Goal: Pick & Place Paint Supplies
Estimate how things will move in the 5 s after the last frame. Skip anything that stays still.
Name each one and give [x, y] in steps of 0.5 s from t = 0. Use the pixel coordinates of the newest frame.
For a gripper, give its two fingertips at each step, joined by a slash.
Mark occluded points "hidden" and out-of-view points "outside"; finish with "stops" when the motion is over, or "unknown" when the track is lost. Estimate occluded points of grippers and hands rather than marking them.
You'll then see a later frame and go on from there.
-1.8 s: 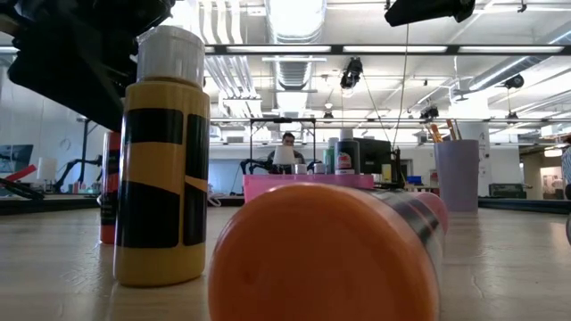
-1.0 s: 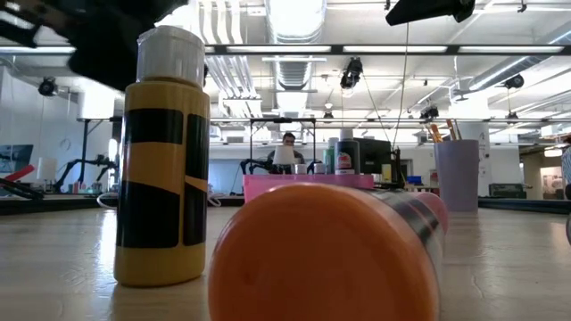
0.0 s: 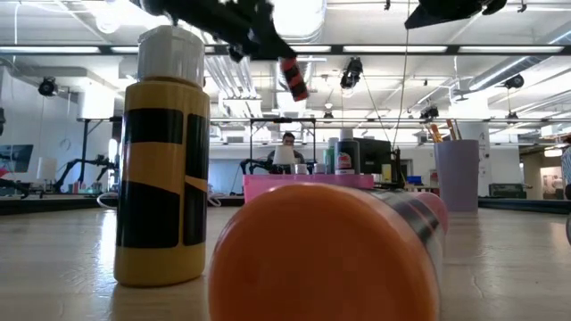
red paint bottle: [292, 75] [282, 130] [278, 161] [281, 173] [282, 182] stops
robot's left gripper: [292, 59]/[296, 56] [284, 116]/[289, 115] [280, 148]/[285, 148] [284, 161]/[289, 161] [284, 170]/[289, 170] [284, 168]/[291, 168] [283, 142]/[290, 141] [271, 117]/[275, 111] [244, 46]/[245, 30] [162, 9]/outside [40, 66]/outside
robot's right gripper: [406, 26]/[410, 26] [409, 28]/[412, 28] [407, 35]/[414, 34] [407, 42]/[415, 41] [409, 44]/[413, 43] [409, 45]/[413, 43] [407, 45]/[415, 43] [405, 46]/[416, 43] [400, 49]/[413, 46] [396, 52]/[410, 51] [393, 55]/[404, 56]

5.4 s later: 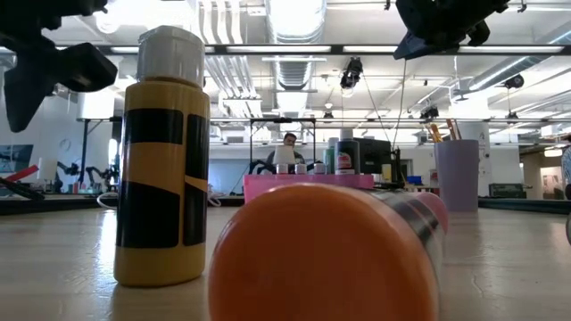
brown paint bottle: hidden hidden hidden hidden hidden hidden [117, 62] [215, 49] [262, 54] [278, 21] [291, 13]
robot's left gripper: [9, 120]/outside outside outside outside outside outside [165, 49]/[142, 52] [247, 50]/[236, 55] [279, 22]/[272, 22] outside outside
robot's right gripper: [395, 57]/[403, 58] [396, 58]/[403, 59] [397, 58]/[402, 59] [396, 58]/[403, 59] [394, 58]/[405, 59] [393, 58]/[406, 59] [393, 59]/[403, 60] [395, 60]/[401, 60] [390, 63]/[393, 64] [352, 28]/[353, 35] [339, 20]/[341, 32]

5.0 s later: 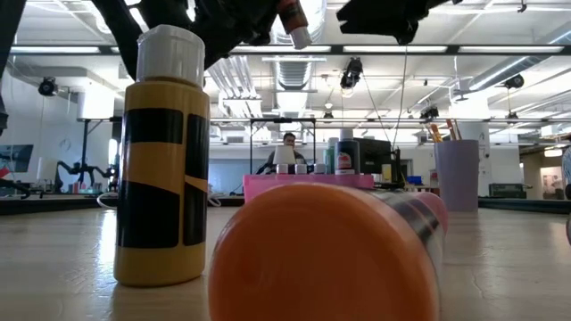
robot's right gripper: [339, 20]/[341, 32] [316, 10]/[322, 22] [312, 1]/[318, 13] outside outside outside outside outside outside outside outside

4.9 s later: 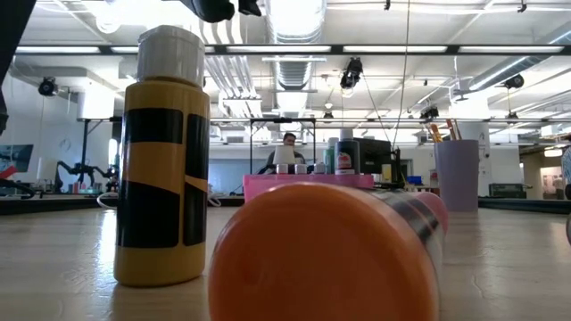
brown paint bottle: hidden hidden hidden hidden hidden hidden [360, 1] [387, 49] [400, 65] [413, 81] [398, 68]
robot's left gripper: outside outside outside outside outside outside outside [322, 41]/[312, 28] [340, 93]/[327, 75] [372, 79]/[360, 72] [379, 68]/[368, 60]
robot's right gripper: outside outside outside outside outside outside [365, 7]/[369, 10] [409, 62]/[409, 70] [449, 87]/[448, 96] [440, 89]/[440, 98] [422, 73]/[420, 83]

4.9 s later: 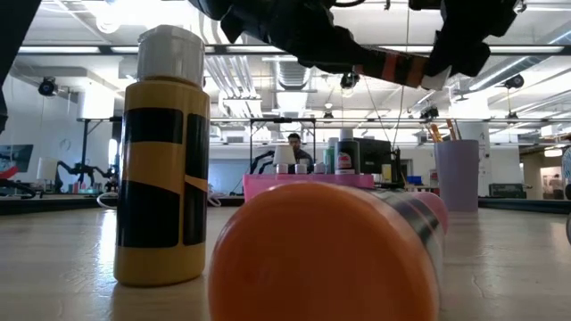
brown paint bottle: [400, 69] [389, 66] [388, 65] [388, 65] [386, 68] [363, 101] hidden hidden hidden hidden hidden
robot's left gripper: [379, 67]/[368, 59] [383, 68]/[371, 61] [385, 62]/[376, 56] [384, 60]/[379, 57] [382, 63]/[377, 59] [359, 95]/[354, 91] [370, 31]/[369, 20] outside outside outside outside
robot's right gripper: [428, 77]/[427, 87] [412, 75]/[411, 84] [412, 75]/[411, 84] [412, 75]/[411, 84] [412, 72]/[410, 85] [457, 97]/[454, 108] [437, 55]/[442, 60] [421, 9]/[432, 17] outside outside outside

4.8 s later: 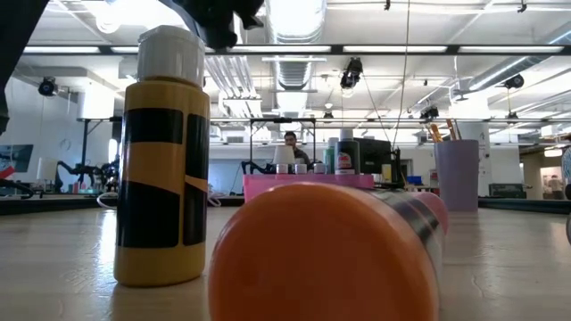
robot's left gripper: outside outside outside outside outside outside outside outside outside [318, 14]/outside [279, 50]/[278, 36]
robot's right gripper: outside outside outside outside outside outside outside outside outside outside [366, 38]/[367, 39]

